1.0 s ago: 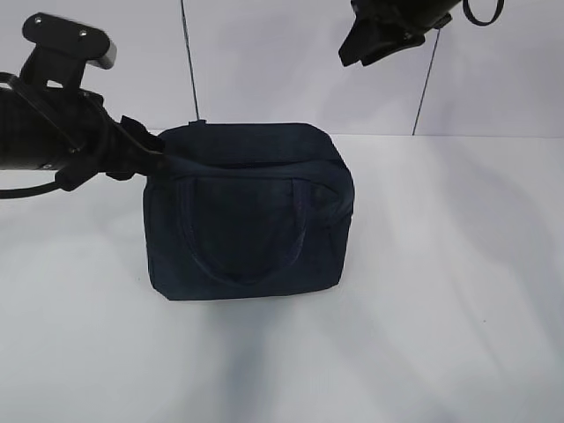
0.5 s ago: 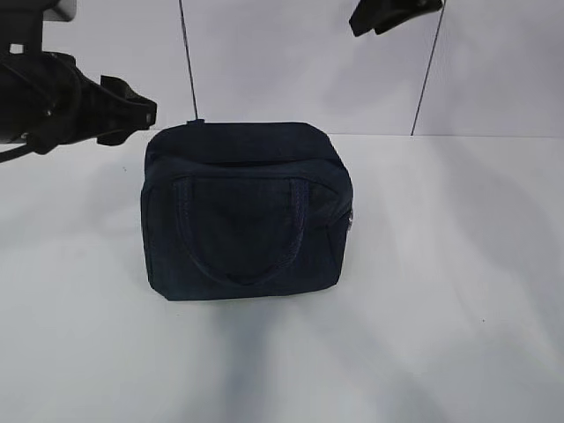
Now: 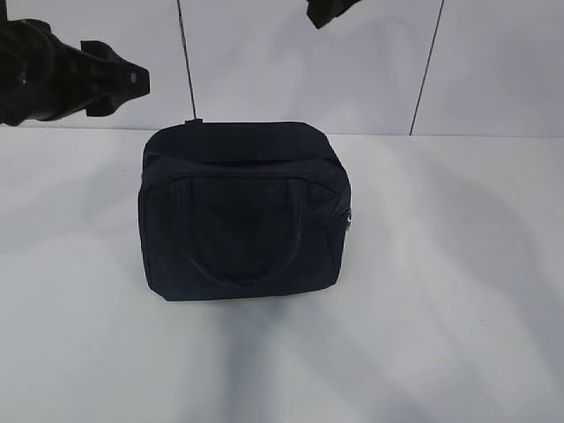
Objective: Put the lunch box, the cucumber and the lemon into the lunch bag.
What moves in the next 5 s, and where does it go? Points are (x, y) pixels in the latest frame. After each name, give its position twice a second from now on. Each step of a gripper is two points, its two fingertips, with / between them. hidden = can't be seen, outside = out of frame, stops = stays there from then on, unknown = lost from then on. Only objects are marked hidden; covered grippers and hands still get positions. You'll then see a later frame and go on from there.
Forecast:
robot's left gripper: (149, 86)/(177, 84) (138, 67)/(168, 67) (144, 64)/(173, 76) (132, 53)/(162, 63) (131, 53)/(161, 60) (131, 53)/(161, 60) (131, 53)/(161, 60) (129, 53)/(159, 59) (122, 56)/(153, 62) (126, 65)/(156, 71) (125, 66)/(156, 71)
robot's right gripper: (320, 24)/(336, 13) outside outside (552, 102)/outside outside (407, 125)/outside outside stops

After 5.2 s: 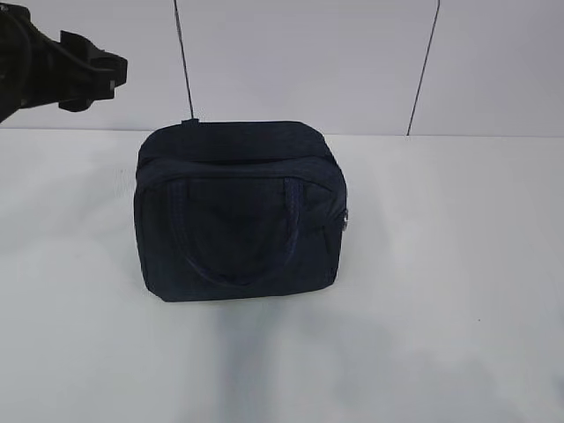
robot's left gripper: (125, 66)/(156, 71) (125, 66)/(156, 71) (130, 66)/(160, 75) (37, 47)/(70, 52) outside outside outside stops

